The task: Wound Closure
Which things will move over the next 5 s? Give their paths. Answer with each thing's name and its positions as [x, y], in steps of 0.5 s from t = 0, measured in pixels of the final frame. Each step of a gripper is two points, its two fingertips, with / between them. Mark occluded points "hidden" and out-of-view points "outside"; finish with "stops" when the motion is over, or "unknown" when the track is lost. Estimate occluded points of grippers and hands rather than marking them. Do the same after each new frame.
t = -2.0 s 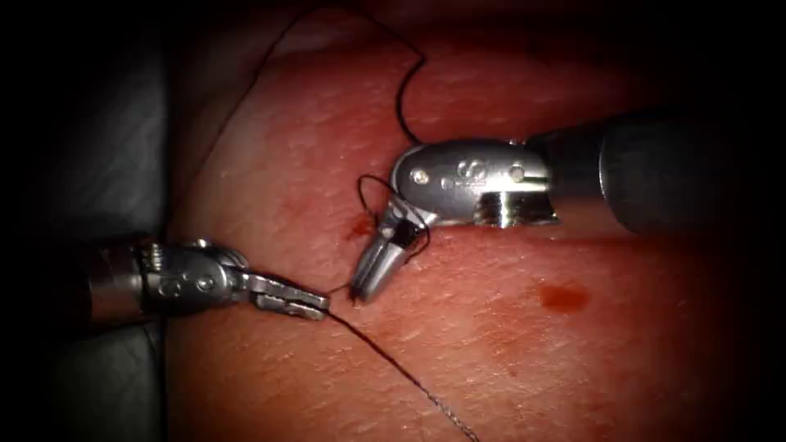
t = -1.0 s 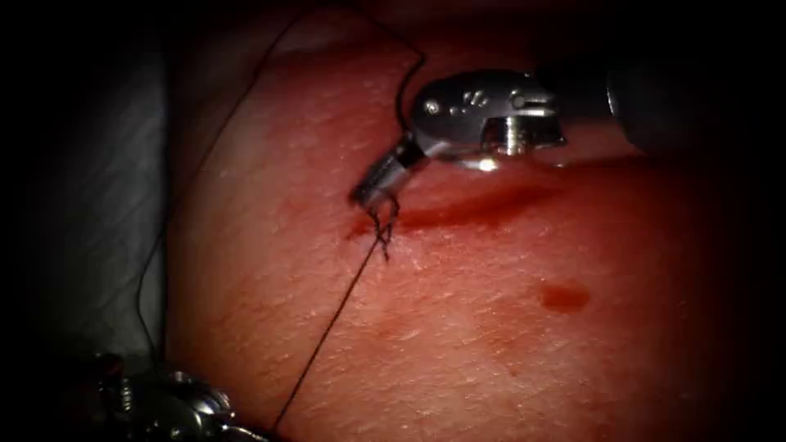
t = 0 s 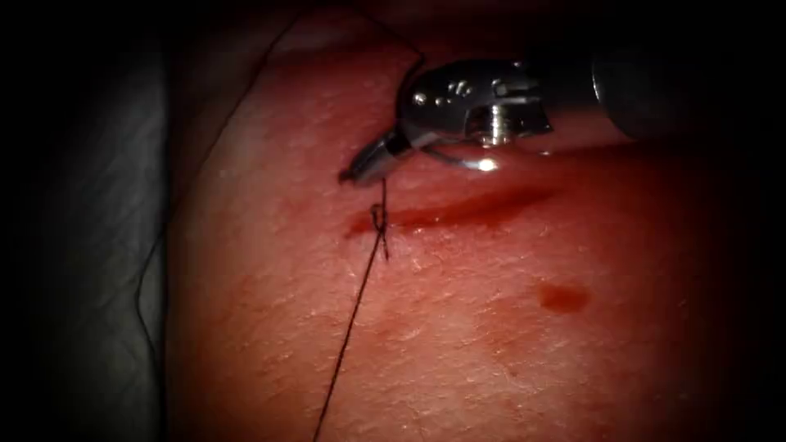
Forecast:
black suture thread: [356, 307] [356, 307] [355, 307] [361, 307] [371, 307] [378, 308] [375, 308] [354, 282] [370, 241] [397, 217] [424, 206]
short frayed suture tail: [364, 176] [360, 170] [356, 165] [372, 156] [396, 146] stops
left gripper: outside outside outside outside outside [306, 400]/[300, 418] [361, 288]/[358, 310] [398, 155]/[397, 178] [402, 111]/[402, 131] [405, 99]/[405, 117] [412, 95]/[413, 113]
right gripper: [346, 174]/[354, 183] [340, 169]/[347, 178] [333, 164]/[340, 173] [354, 138]/[363, 171] [395, 104]/[405, 170] [431, 97]/[428, 172] [389, 122]/[374, 199] [348, 165]/[325, 240] [300, 212]/[293, 274] [270, 229]/[272, 295] [253, 223]/[256, 307]

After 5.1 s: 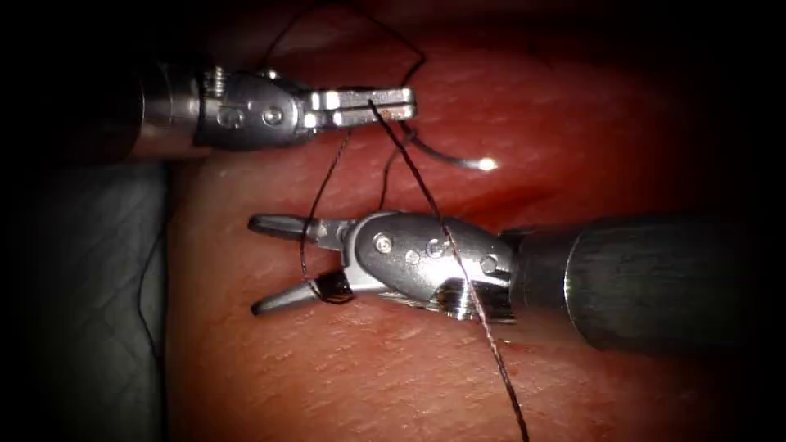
black suture thread: [430, 204] [419, 204] [393, 231] [379, 246] [373, 251] [364, 267] [364, 278] [375, 275] [372, 280] [366, 284] [365, 287]
short frayed suture tail: [395, 150] [397, 150] [402, 151] [405, 151] [404, 151] [403, 151] [403, 151] [397, 151] [385, 150] [375, 151] [367, 155]
left gripper: [414, 95]/[415, 112] [394, 90]/[395, 104] [367, 120]/[367, 134] [351, 150]/[352, 164] [344, 173]/[344, 187] [346, 206]/[345, 221] [356, 229]/[355, 243] [365, 225]/[364, 240] [364, 229]/[363, 243] [360, 232]/[359, 247] [356, 233]/[355, 248]
right gripper: [249, 222]/[253, 309] [243, 219]/[250, 313] [291, 174]/[283, 267] [329, 140]/[308, 227] [350, 126]/[318, 195] [361, 135]/[329, 182] [381, 151]/[350, 181] [404, 147]/[369, 167] [394, 135]/[361, 148] [372, 140]/[336, 155] [362, 142]/[333, 158]

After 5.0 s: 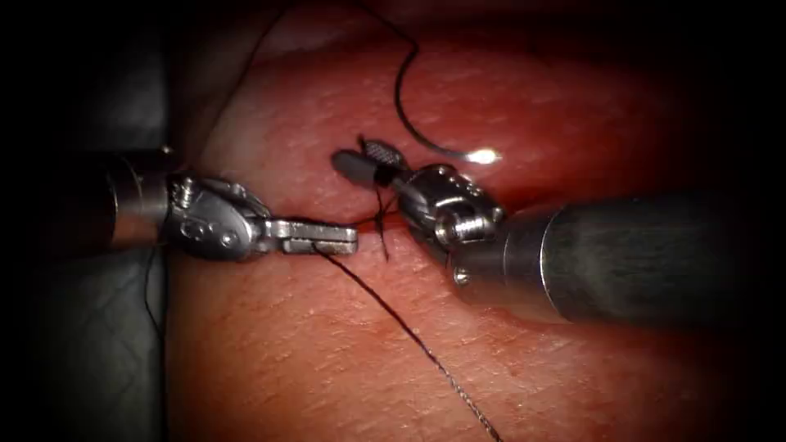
black suture thread: [365, 287] [351, 284] [354, 244] [374, 209] [386, 196] [346, 190] [331, 190] [315, 190] [344, 190] [334, 190] [253, 190]
short frayed suture tail: [367, 155] [366, 165] [366, 190] [362, 223] [362, 250] [367, 263] [380, 261] [386, 266] [397, 278] [404, 285] [404, 286]
left gripper: [356, 233]/[355, 248] [337, 228]/[335, 243] [312, 170]/[311, 184] [311, 88]/[311, 102] [323, 17]/[324, 28] outside outside outside outside [306, 0]/[307, 10] [286, 2]/[286, 18]
right gripper: [362, 142]/[333, 158] [354, 151]/[350, 159] [354, 176]/[350, 184] [353, 211]/[348, 221] [356, 241]/[351, 252] [360, 258]/[354, 268] [373, 256]/[367, 267] [389, 253]/[368, 278] [415, 236]/[372, 290] [416, 195]/[370, 260] [371, 154]/[326, 213]

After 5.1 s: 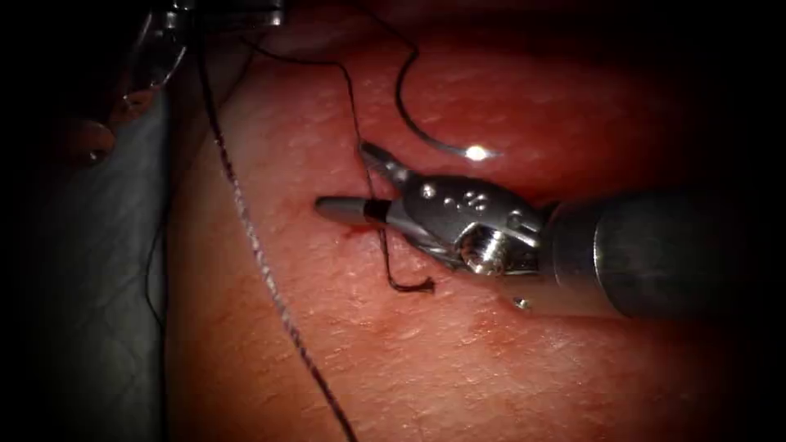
black suture thread: [236, 190] [195, 195] [179, 200] [173, 206] [183, 216] [189, 206] [186, 180] [207, 170] [244, 171] [238, 164] [227, 156]
left gripper: [281, 2]/[281, 20] [201, 14]/[199, 29] [169, 23]/[166, 38] [158, 28]/[155, 42] [170, 35]/[169, 50] outside outside outside [303, 126]/[311, 266] [325, 184]/[325, 292] [369, 235]/[373, 308]
right gripper: [361, 146]/[316, 204] [349, 142]/[303, 200] [335, 136]/[293, 194] [344, 122]/[302, 184] [453, 124]/[409, 190] [522, 139]/[479, 204] [527, 153]/[484, 217] [528, 160]/[485, 223] [526, 162]/[482, 225] [507, 166]/[458, 238] [493, 178]/[442, 257]

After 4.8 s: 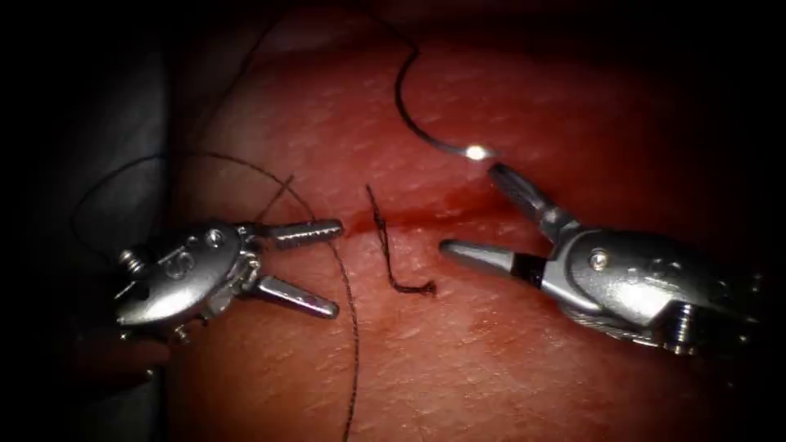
black suture thread: [227, 158] [227, 153] [227, 156] [227, 156] [222, 150] [215, 158] [217, 157] [217, 157] [217, 157] [216, 158] [195, 196]
short frayed suture tail: [404, 287] [404, 287] [404, 292] [407, 286] [392, 268] [360, 249] [365, 255] [365, 259] [364, 261] [356, 263] [313, 279]
left gripper: [341, 227]/[336, 312] [411, 247]/[429, 302] [420, 259]/[430, 322] [429, 275]/[432, 296] [413, 261]/[416, 275] [373, 241]/[375, 254] [381, 248]/[381, 263] [381, 252]/[381, 266] [382, 255]/[382, 269] [379, 260]/[379, 275] [340, 282]/[339, 299]
right gripper: [493, 168]/[441, 247] [493, 192]/[443, 273] [514, 199]/[468, 278] [516, 200]/[470, 279] [485, 200]/[449, 278] [394, 183]/[379, 264] [344, 190]/[336, 263] [301, 193]/[312, 259] [291, 198]/[306, 253] [290, 206]/[306, 255] [344, 186]/[348, 259]

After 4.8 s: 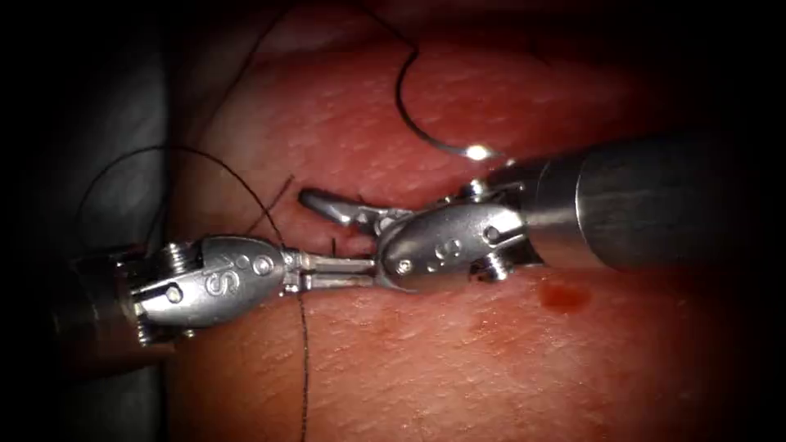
black suture thread: [214, 158] [166, 252] [164, 252] [163, 252] [163, 252] [163, 252] [163, 252] [163, 252] [163, 252] [163, 250] [163, 244]
short frayed suture tail: [346, 266] [264, 298] [223, 312] [127, 332] [162, 328] [197, 327] [223, 328] [233, 329] stops
left gripper: [373, 265]/[373, 281] [290, 308]/[289, 327] [234, 324]/[230, 342] [132, 345]/[128, 363] [176, 336]/[174, 351] [190, 315]/[188, 356] [187, 293]/[185, 367] [157, 285]/[157, 372] [135, 284]/[140, 384] outside outside
right gripper: [300, 194]/[314, 263] [410, 174]/[398, 253] [409, 177]/[396, 256] [409, 179]/[395, 258] [408, 180]/[394, 259] [408, 181]/[394, 260] [408, 182]/[393, 261] [415, 183]/[398, 263] [451, 183]/[424, 269] [478, 177]/[451, 265] [494, 174]/[470, 262]

